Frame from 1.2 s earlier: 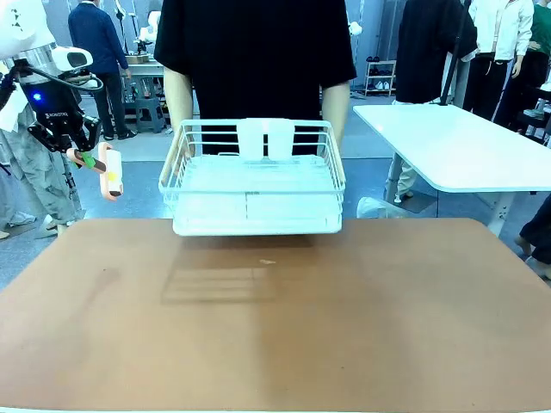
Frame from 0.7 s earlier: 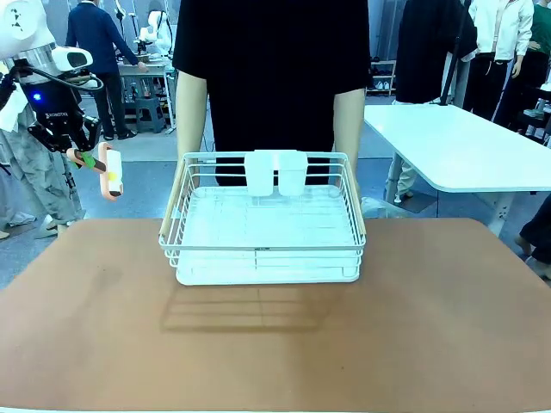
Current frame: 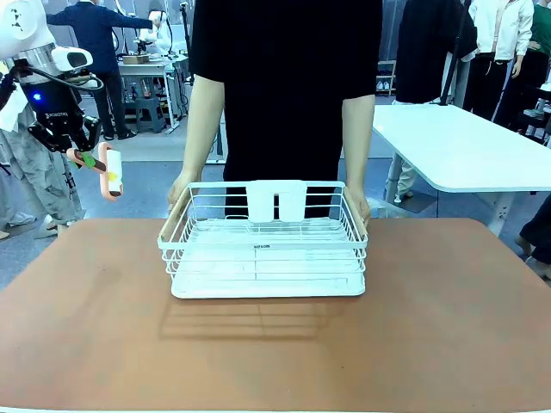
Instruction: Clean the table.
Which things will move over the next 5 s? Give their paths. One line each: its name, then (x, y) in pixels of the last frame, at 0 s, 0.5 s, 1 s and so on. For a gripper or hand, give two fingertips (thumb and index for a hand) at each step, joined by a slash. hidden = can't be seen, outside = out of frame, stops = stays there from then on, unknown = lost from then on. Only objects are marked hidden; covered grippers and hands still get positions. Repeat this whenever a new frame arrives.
pink lint roller: (102, 169) (102, 169) (102, 169) (102, 169) (110, 173) (119, 175) (120, 179) (118, 199) (121, 218) (120, 227) (118, 235)
human hand on the left: (180, 198)/(170, 216) (216, 199)/(208, 210) (239, 202)/(233, 212) (237, 202)/(232, 213) (231, 201)/(226, 212) (226, 203)/(221, 214) (217, 204)/(212, 217) (208, 203)/(204, 217) stops
human hand on the right: (355, 202)/(366, 223) (349, 199)/(357, 212) (340, 201)/(345, 212) (341, 200)/(345, 212) (322, 202)/(326, 214) (311, 203)/(314, 215) (313, 202)/(315, 215) (303, 201)/(306, 214) stops
robot's left gripper: (90, 166)/(80, 167) (90, 166)/(80, 167) (90, 166)/(80, 167) (90, 166)/(80, 167) (98, 168)/(89, 171) (109, 168)/(101, 174) (99, 161)/(95, 169) (103, 192)/(100, 200) (110, 211)/(107, 219) (108, 222)/(106, 230) (104, 219)/(97, 243)

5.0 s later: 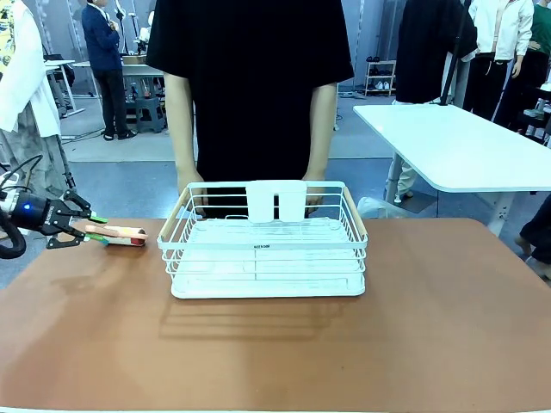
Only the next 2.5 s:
pink lint roller: (118, 235) (115, 243) stops
human hand on the left: (208, 202)/(203, 216) (212, 202)/(208, 217) (218, 204)/(213, 217) (216, 204)/(208, 217) (201, 200)/(191, 214) (193, 197)/(182, 214)
human hand on the right: (304, 200)/(307, 213) (307, 202)/(308, 215) (310, 204)/(312, 217) (343, 194)/(353, 206) (342, 199)/(354, 213) (344, 196)/(355, 213)
robot's left gripper: (104, 219)/(97, 243) (87, 229)/(76, 257) (65, 211)/(44, 246) stops

